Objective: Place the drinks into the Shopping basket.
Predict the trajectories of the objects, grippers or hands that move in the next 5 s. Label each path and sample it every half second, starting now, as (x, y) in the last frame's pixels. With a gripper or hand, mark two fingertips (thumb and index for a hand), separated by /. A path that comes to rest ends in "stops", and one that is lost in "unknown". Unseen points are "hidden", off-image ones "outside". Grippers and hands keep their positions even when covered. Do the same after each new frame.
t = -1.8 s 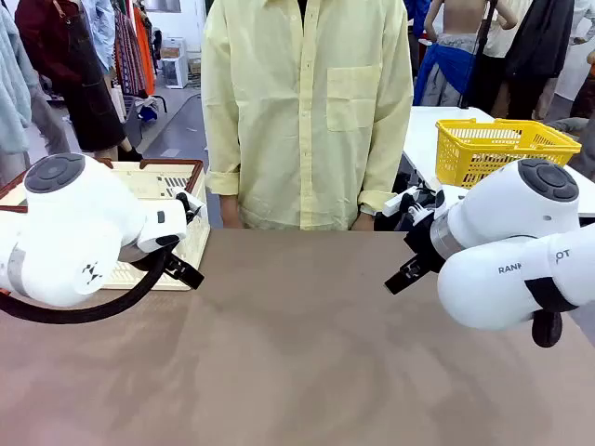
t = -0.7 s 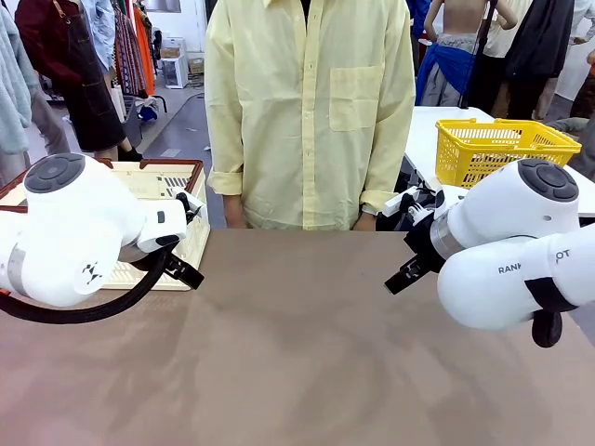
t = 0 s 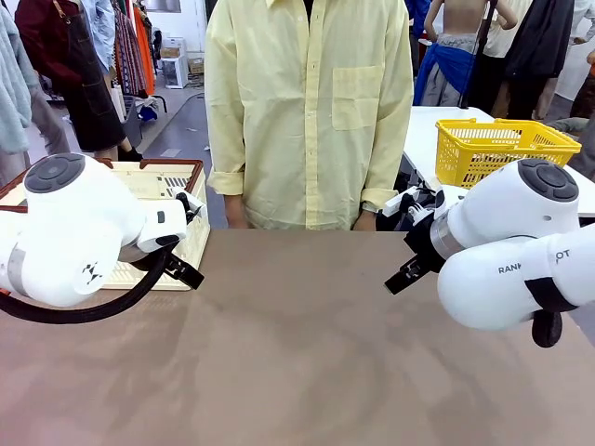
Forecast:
blue Pocari Sweat can: hidden hidden hidden hidden hidden (436, 203) (354, 305) (344, 327) stops
hand on the left: (247, 236)/(241, 247) (248, 236)/(242, 247) (252, 238)/(246, 250) (258, 239)/(251, 251) (261, 236)/(255, 249) (256, 233)/(248, 245) (249, 232)/(242, 244) (245, 233)/(238, 245) (232, 235)/(225, 247) outside outside
hand on the right: (353, 238)/(359, 252) (353, 238)/(359, 252) (431, 167)/(444, 168) (476, 135)/(491, 132) (484, 130)/(500, 130) (428, 177)/(452, 183) (344, 251)/(363, 267) (337, 242)/(345, 253) (343, 237)/(350, 249) (337, 242)/(343, 255) (346, 237)/(354, 247)
robot's left gripper: (195, 284)/(165, 264) (197, 319)/(160, 307) (123, 185)/(101, 223) outside outside outside outside outside outside (104, 189)/(72, 242) (286, 283)/(230, 308)
robot's right gripper: (418, 265)/(389, 287) (417, 306)/(384, 316) (512, 254)/(504, 219) outside outside outside stops

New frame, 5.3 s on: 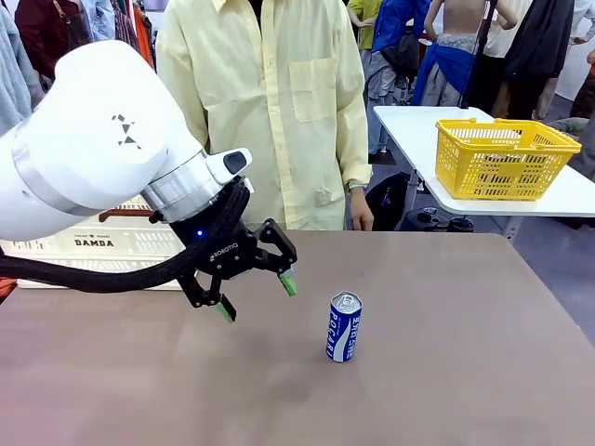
blue Pocari Sweat can: (344, 327) (344, 327) (344, 327) (344, 327) (344, 327) (344, 327) (337, 314) (320, 281) (168, 202) (126, 204) (122, 175)
blue Pocari Sweat can: hidden hidden hidden hidden (494, 104) (481, 168) (487, 276) (496, 344) stops
hand on the left: outside outside (260, 235)/(254, 247) (260, 235)/(253, 247) (257, 234)/(250, 246) (254, 230)/(247, 241) (256, 226)/(250, 234) (263, 223)/(258, 228) (262, 224)/(257, 228) (262, 224)/(257, 229) (259, 227)/(253, 231)
hand on the right: (356, 231)/(366, 239) (466, 128)/(483, 125) (485, 151)/(500, 155) (494, 123)/(508, 119) (496, 99)/(515, 82) (475, 176)/(505, 169) (464, 275)/(492, 289) (458, 334)/(477, 361) (457, 334)/(489, 374) (456, 335)/(489, 378) (437, 288)/(477, 313)
robot's left gripper: (293, 291)/(238, 314) (311, 309)/(253, 322) (350, 306)/(297, 305) (380, 302)/(331, 299) (373, 303)/(325, 301) (364, 311)/(321, 308) (359, 313)/(330, 311) (330, 258)/(297, 255) (179, 168)/(140, 169) (145, 186)/(104, 189) (138, 154)/(101, 153)

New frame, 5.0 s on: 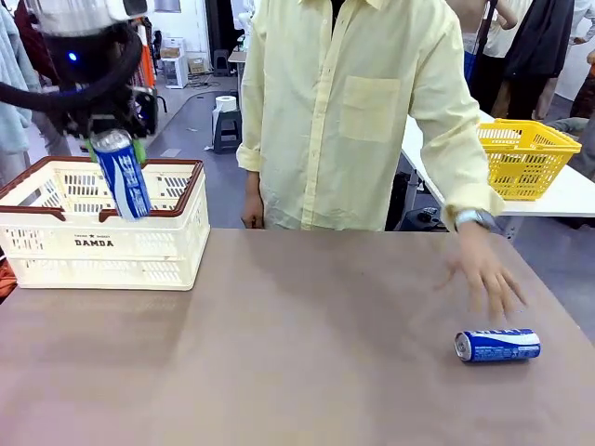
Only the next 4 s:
blue Pocari Sweat can: (122, 175) (121, 146) (132, 212) (139, 242) (141, 250) stops
hand on the left: (259, 227)/(253, 231) (253, 230)/(246, 239) (238, 232)/(232, 243) (228, 234)/(222, 246) (222, 235)/(216, 247) (227, 235)/(221, 247) (244, 234)/(238, 247) (261, 233)/(254, 246) (269, 230)/(260, 242)
hand on the right: (437, 288)/(477, 313) (341, 199)/(343, 214) (347, 229)/(354, 242) (342, 239)/(349, 252) (348, 236)/(357, 246) (385, 217)/(396, 223) (453, 181)/(466, 187) (512, 142)/(527, 144) (523, 110)/(543, 100)
robot's left gripper: (138, 154)/(101, 153) (133, 137)/(106, 136) (140, 201)/(116, 201) (146, 230)/(122, 230) (152, 214)/(113, 213) (114, 107)/(65, 117) outside outside/(3, 233) outside

